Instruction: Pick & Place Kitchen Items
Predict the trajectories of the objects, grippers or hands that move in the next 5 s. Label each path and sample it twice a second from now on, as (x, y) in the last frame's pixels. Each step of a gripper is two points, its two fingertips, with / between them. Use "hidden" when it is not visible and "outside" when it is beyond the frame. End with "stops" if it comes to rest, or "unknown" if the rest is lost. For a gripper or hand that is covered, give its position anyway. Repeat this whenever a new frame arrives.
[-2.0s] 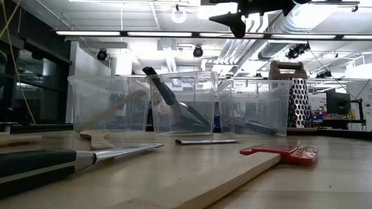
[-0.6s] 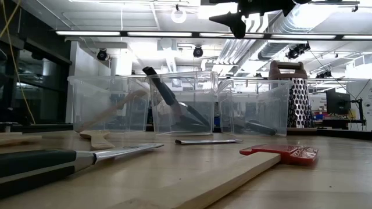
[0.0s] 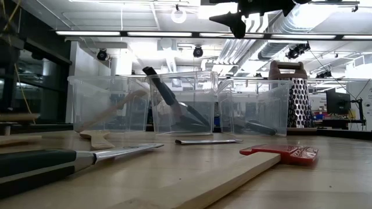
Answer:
small wooden spoon: (15, 117) (41, 48) (82, 29) (119, 28) (126, 44) (124, 78) (115, 99) (114, 101) (114, 104) stops
robot's left gripper: outside (19, 52)/(26, 50) (98, 23)/(103, 21) (125, 24)/(129, 24) (129, 42)/(132, 42) (126, 72)/(129, 73) (120, 91)/(123, 92) (115, 100)/(118, 101) (112, 100)/(119, 102) (112, 88)/(120, 90) (96, 67)/(105, 68)
robot's right gripper: (210, 3)/(210, 18) (210, 3)/(210, 18) (210, 2)/(210, 18) (209, 6)/(210, 21) (209, 11)/(211, 25) stops

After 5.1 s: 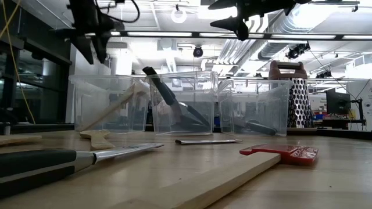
wooden spoon: (15, 139) (15, 139) (15, 139) (15, 139) (15, 139) (15, 139) (16, 139) (18, 139) (22, 140) (25, 140) (29, 141)
robot's left gripper: (94, 64)/(103, 64) (67, 53)/(80, 51) (34, 49)/(48, 47) outside/(13, 52) outside outside outside outside outside outside (3, 31)/(4, 31)

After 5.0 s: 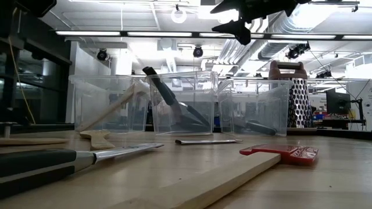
wooden spoon: (29, 141) (29, 141) (29, 141) (29, 141) (29, 141) (29, 141) (30, 141) (41, 91) (60, 9) (109, 20) (130, 42)
robot's left gripper: (3, 31)/(4, 31) outside outside outside outside outside outside outside (81, 11)/(85, 5) (126, 21)/(130, 20) (130, 37)/(134, 38)

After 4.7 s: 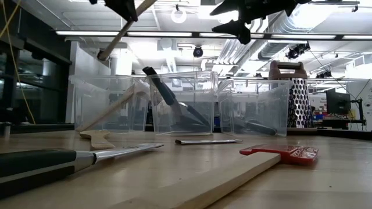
wooden spoon: (128, 25) (131, 54) (126, 77) (118, 92) (114, 99) (113, 101) (112, 104) stops
robot's left gripper: (131, 22)/(135, 21) (131, 49)/(135, 50) (129, 71)/(133, 72) (121, 84)/(125, 84) (117, 90)/(121, 91) (115, 93)/(119, 94) (113, 93)/(119, 95) (112, 86)/(120, 88) (109, 71)/(120, 74) (110, 56)/(124, 54) (111, 52)/(126, 47)
robot's right gripper: (210, 16)/(213, 30) (210, 22)/(215, 34) (211, 23)/(216, 36) stops

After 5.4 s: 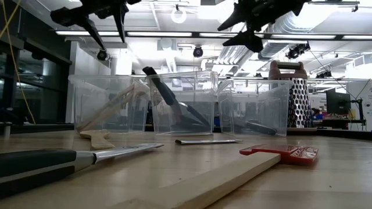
flat-handled wooden spoon: (97, 139) (97, 139) (97, 139) (97, 139) (97, 139) (97, 139) (97, 139) (94, 138) (90, 136) (86, 134) (96, 99)
robot's left gripper: (107, 48)/(124, 42) (104, 65)/(124, 62) (95, 85)/(119, 84) (86, 112)/(113, 113) (86, 124)/(112, 126) (84, 137)/(110, 140) (80, 149)/(103, 150) (80, 150)/(91, 151) (82, 150)/(90, 151) (89, 136)/(98, 137) (111, 111)/(119, 110)
robot's right gripper: (218, 31)/(223, 44) (242, 34)/(249, 47) (264, 33)/(271, 45) (272, 30)/(277, 41) stops

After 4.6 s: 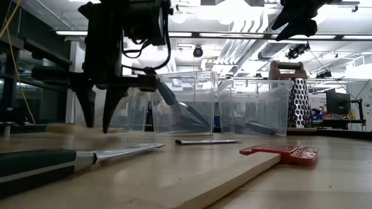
flat-handled wooden spoon: (85, 134) (98, 91) (136, 51) (184, 24) (174, 23) (150, 37) (135, 56) (122, 86) (114, 101) (111, 106) (110, 108)
robot's left gripper: (92, 131)/(100, 131) (115, 105)/(123, 104) (166, 75)/(172, 69) (204, 25)/(207, 18) (180, 22)/(183, 19) (150, 37)/(153, 36) (136, 51)/(139, 51) (127, 78)/(130, 78) (119, 94)/(122, 95) (114, 100)/(117, 100) (111, 100)/(118, 102)

